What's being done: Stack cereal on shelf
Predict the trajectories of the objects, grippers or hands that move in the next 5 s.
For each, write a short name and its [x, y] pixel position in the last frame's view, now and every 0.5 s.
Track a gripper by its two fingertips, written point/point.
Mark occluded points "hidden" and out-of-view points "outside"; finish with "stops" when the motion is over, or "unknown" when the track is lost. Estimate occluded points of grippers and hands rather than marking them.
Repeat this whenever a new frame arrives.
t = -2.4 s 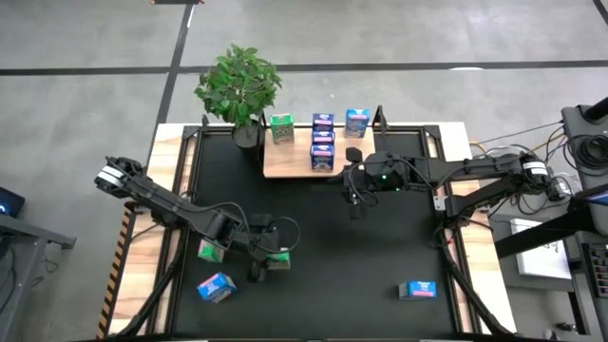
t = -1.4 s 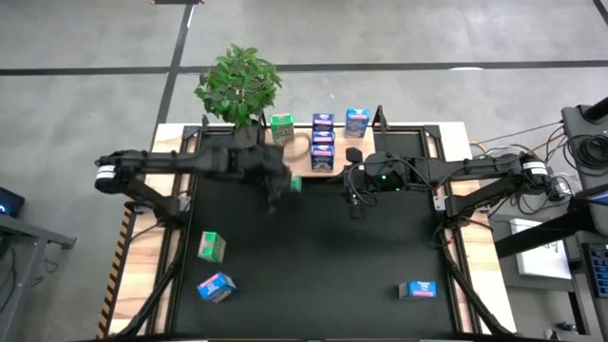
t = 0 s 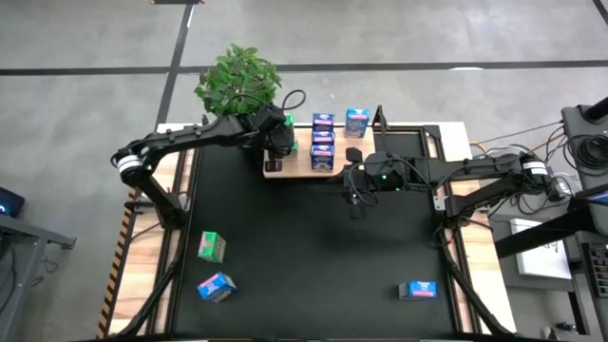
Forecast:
left gripper: [287, 158]/[291, 142] [286, 151]/[291, 136] [285, 147]/[290, 131] [283, 148]/[289, 132] [281, 149]/[288, 131] [282, 148]/[289, 129] [287, 146]/[291, 127] [289, 149]/[292, 132] [297, 165]/[299, 153] [305, 191]/[307, 185] [310, 200]/[311, 197]
right gripper: [326, 179]/[326, 181] [326, 179]/[326, 181] [326, 179]/[326, 181] [326, 179]/[326, 182] [326, 179]/[326, 182] [326, 180]/[326, 183] [326, 181]/[326, 184] [331, 188]/[332, 192] [356, 224]/[358, 232] [395, 261]/[396, 279] [410, 275]/[411, 298]

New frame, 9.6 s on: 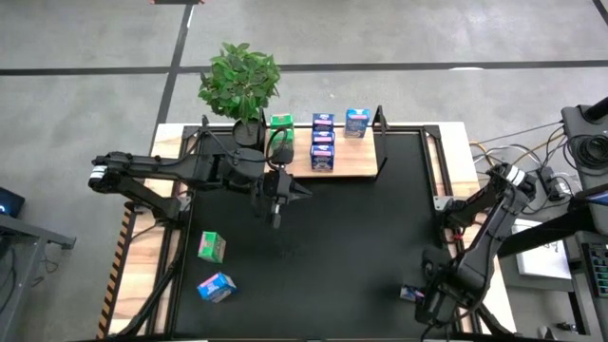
light blue cereal box: [418, 293] [417, 293] [417, 293] [404, 285] [398, 282] [398, 282] [390, 279] [383, 276] [375, 265] [367, 221] [359, 177]
left gripper: [313, 197]/[313, 194] [313, 197]/[313, 194] [313, 197]/[313, 194] [313, 196]/[313, 194] [314, 195]/[314, 192] [315, 195]/[315, 192] [314, 200]/[314, 197] [313, 205]/[313, 202] [311, 209]/[311, 206] [300, 207]/[300, 204] [290, 206]/[290, 203]
right gripper: [410, 283]/[407, 300] [408, 283]/[404, 300] [406, 282]/[402, 298] [400, 275]/[394, 292] [398, 272]/[392, 291] [399, 271]/[391, 289] [393, 269]/[385, 287] [387, 267]/[379, 284] [380, 256]/[373, 273] [368, 212]/[365, 229] [356, 168]/[357, 185]

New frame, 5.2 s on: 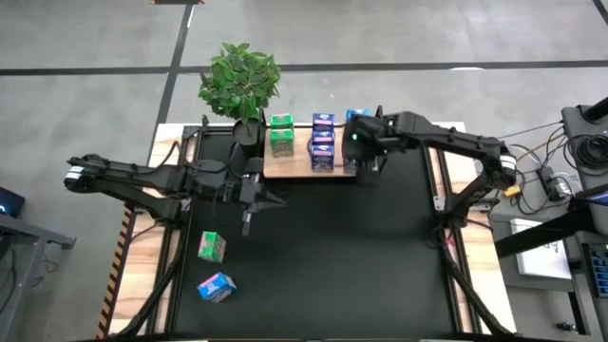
light blue cereal box: [355, 160] [356, 154] [356, 149] [356, 145] [355, 145] [355, 145] [356, 144] stops
right gripper: [351, 150]/[354, 167] [352, 145]/[356, 162] [353, 140]/[358, 156] [353, 136]/[359, 154] [350, 140]/[356, 160] [348, 153]/[350, 159] [347, 151]/[349, 157] [347, 150]/[348, 155] [347, 149]/[348, 153] [348, 148]/[349, 152] [351, 143]/[352, 146]

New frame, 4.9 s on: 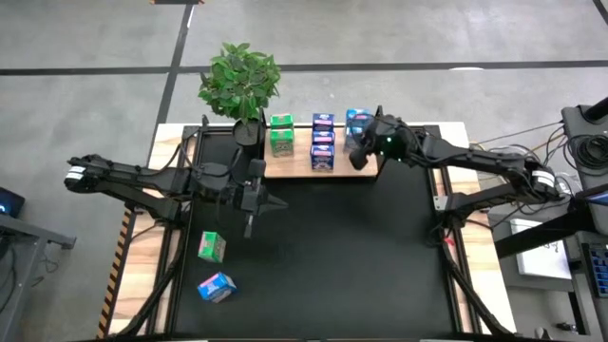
left gripper: [288, 206]/[288, 203] [289, 203]/[289, 200] [289, 202]/[289, 199] [289, 202]/[289, 199] [289, 202]/[289, 199] [285, 208]/[285, 206] [245, 243]/[254, 234] [216, 259]/[232, 246] [207, 262]/[226, 246] [204, 262]/[224, 246] [203, 260]/[222, 244]
right gripper: [351, 143]/[352, 146] [347, 143]/[348, 146] [347, 143]/[348, 146] [353, 145]/[354, 149] [353, 147]/[354, 151] [342, 154]/[343, 158] [333, 169]/[333, 172] [331, 180]/[331, 183] [332, 184]/[332, 187] stops

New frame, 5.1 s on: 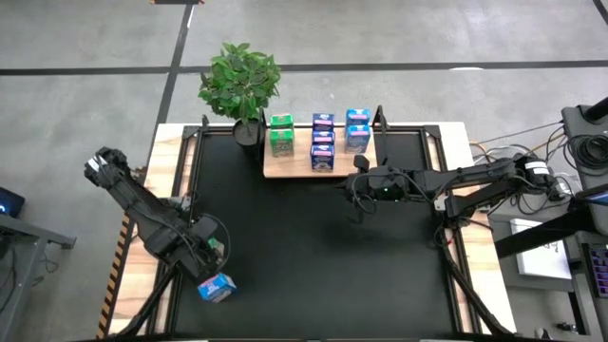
green cereal box: [211, 249] [211, 250] [213, 252] [226, 251] [256, 231] [281, 195] [287, 171] [285, 161] stops
left gripper: [202, 260]/[221, 243] [204, 260]/[221, 244] [208, 261]/[222, 245] [221, 260]/[232, 244] [255, 239]/[258, 222] [282, 202]/[280, 184] [287, 178]/[288, 161] [284, 169]/[288, 152] stops
right gripper: [334, 185]/[334, 188] [334, 188]/[334, 191] [334, 194]/[334, 197] [334, 198]/[334, 201] stops

